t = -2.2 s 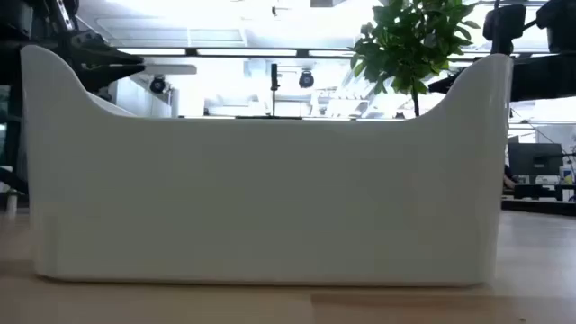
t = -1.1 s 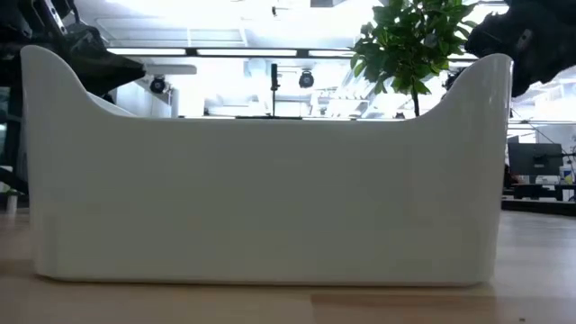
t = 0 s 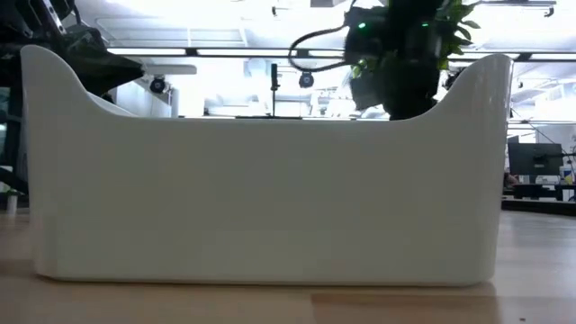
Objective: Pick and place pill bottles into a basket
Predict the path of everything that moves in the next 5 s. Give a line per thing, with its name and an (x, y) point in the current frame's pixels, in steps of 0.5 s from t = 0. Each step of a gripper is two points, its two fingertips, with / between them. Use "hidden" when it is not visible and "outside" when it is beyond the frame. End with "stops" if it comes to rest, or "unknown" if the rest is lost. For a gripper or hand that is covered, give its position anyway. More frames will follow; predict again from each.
robot's right gripper: (395, 165)/(396, 174) (339, 129)/(342, 143) (314, 130)/(321, 148) (313, 135)/(323, 152) (312, 162)/(324, 175) (309, 180)/(321, 191) (309, 181)/(318, 189) (309, 181)/(318, 189) (296, 130)/(304, 142) (282, 59)/(292, 79) (305, 21)/(315, 51)

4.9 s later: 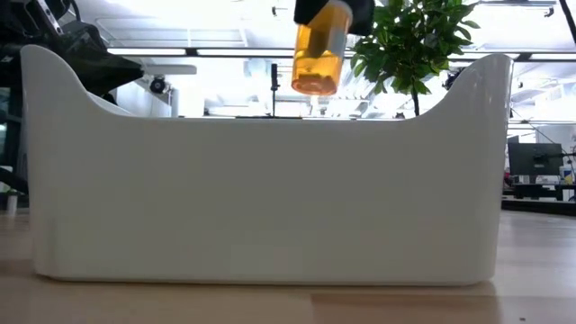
orange pill bottle with grey label: (321, 48) (346, 90) (366, 169) (338, 157) (333, 168) (331, 173) stops
robot's right gripper: (302, 27)/(311, 55) (313, 80)/(331, 106) (329, 155)/(349, 174) (296, 128)/(323, 163) (300, 122)/(327, 161) (277, 47)/(299, 81) (259, 71)/(280, 91) (242, 82)/(262, 102) (222, 131)/(245, 149) (220, 152)/(243, 166) (204, 142)/(228, 159)

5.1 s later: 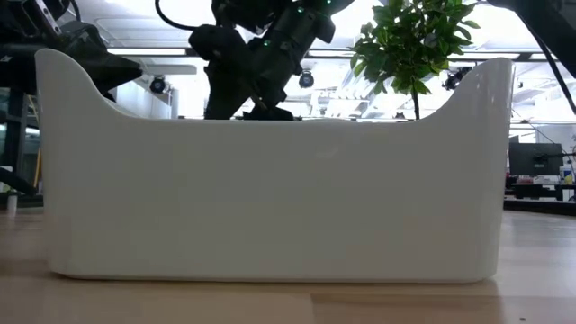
white pill bottle: hidden hidden hidden hidden hidden hidden hidden hidden (238, 72) (246, 43) (245, 90)
robot's right gripper: (202, 140)/(226, 158) (203, 148)/(227, 165) (202, 148)/(226, 165) (198, 158)/(222, 175) (201, 160)/(218, 173) (200, 159)/(214, 170) (195, 147)/(209, 158) (209, 105)/(222, 116) (233, 43)/(245, 60) (240, 5)/(254, 30) (234, 55)/(253, 78)

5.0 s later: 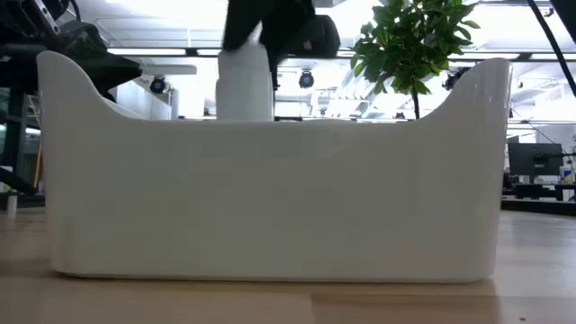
white pill bottle: (245, 90) (245, 168) (239, 173) stops
robot's right gripper: (234, 55)/(253, 78) (234, 132)/(255, 149) (219, 122)/(252, 151) (211, 96)/(248, 136) (212, 35)/(240, 70) (239, 54)/(260, 71) (228, 96)/(249, 109) (228, 137)/(248, 148) (211, 130)/(234, 145) (218, 136)/(244, 148) (217, 152)/(243, 163)

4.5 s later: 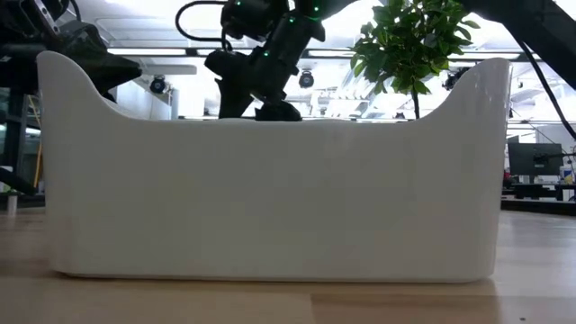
orange pill bottle with green label: hidden hidden hidden hidden hidden hidden (227, 119) (228, 102) (220, 70) (204, 37) (193, 23)
robot's right gripper: (218, 136)/(244, 148) (217, 152)/(243, 163) (210, 172)/(237, 182) (211, 172)/(234, 182) (214, 173)/(230, 181) (212, 171)/(228, 180) (214, 124)/(229, 135) (221, 82)/(237, 98) (208, 44)/(230, 71) outside/(212, 37) outside/(205, 24)

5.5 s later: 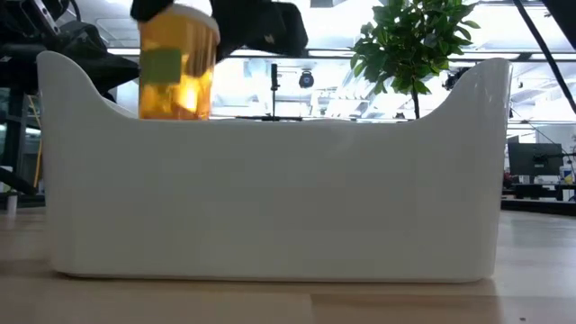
orange pill bottle with grey label: (331, 173) (331, 173) (331, 173) (327, 173) (318, 175) stops
white pill bottle: (236, 174) (236, 174) (236, 174) (241, 174) (256, 176) stops
orange pill bottle with green label: (177, 70) (175, 128) (172, 151) hidden hidden hidden hidden hidden hidden hidden hidden
robot's right gripper: (148, 26)/(190, 71) (142, 86)/(184, 119) (150, 122)/(188, 146) (148, 152)/(190, 173) (144, 151)/(196, 181) (163, 129)/(208, 163) (175, 60)/(211, 99) (202, 80)/(226, 100) (224, 106)/(245, 117) (208, 113)/(229, 123) (203, 141)/(227, 152)

